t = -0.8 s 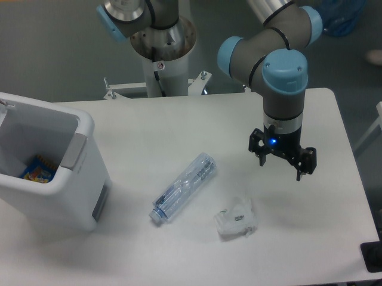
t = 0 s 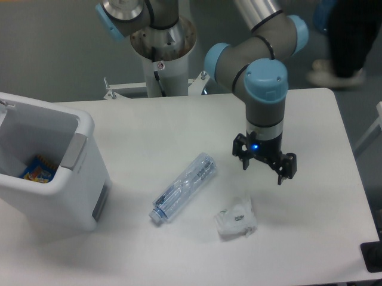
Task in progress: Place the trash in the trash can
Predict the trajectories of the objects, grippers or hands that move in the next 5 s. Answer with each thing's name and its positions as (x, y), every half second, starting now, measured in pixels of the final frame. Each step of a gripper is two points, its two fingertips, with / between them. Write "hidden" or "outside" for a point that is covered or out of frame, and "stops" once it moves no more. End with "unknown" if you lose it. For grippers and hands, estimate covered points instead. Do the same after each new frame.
crumpled white plastic wrapper: (236, 219) (234, 223) (231, 228) (221, 230) (187, 223) (129, 204) (55, 168) (28, 151) (41, 162) (48, 168) (48, 168)
gripper: (280, 181)/(248, 167) (270, 202)/(237, 190) (260, 221)/(230, 207) (243, 218)/(243, 218) (228, 222)/(228, 222) (160, 208)/(160, 208) (78, 168)/(78, 168) (46, 145)/(28, 132) (61, 146)/(29, 123) (177, 175)/(136, 159) (210, 209)/(177, 193)

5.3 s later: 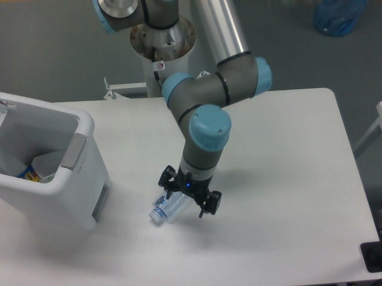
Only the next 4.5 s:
clear plastic bottle: (184, 188) (184, 188) (183, 189) (186, 194) (190, 202) (144, 185) (71, 157) (23, 136) (21, 150) (25, 171)
gripper: (203, 214)/(173, 197) (189, 211)/(161, 194) (186, 211)/(160, 194) (178, 212)/(174, 209) (185, 220)/(180, 218) (148, 204)/(141, 201) (64, 157)/(56, 151) outside outside (72, 174)/(31, 142)

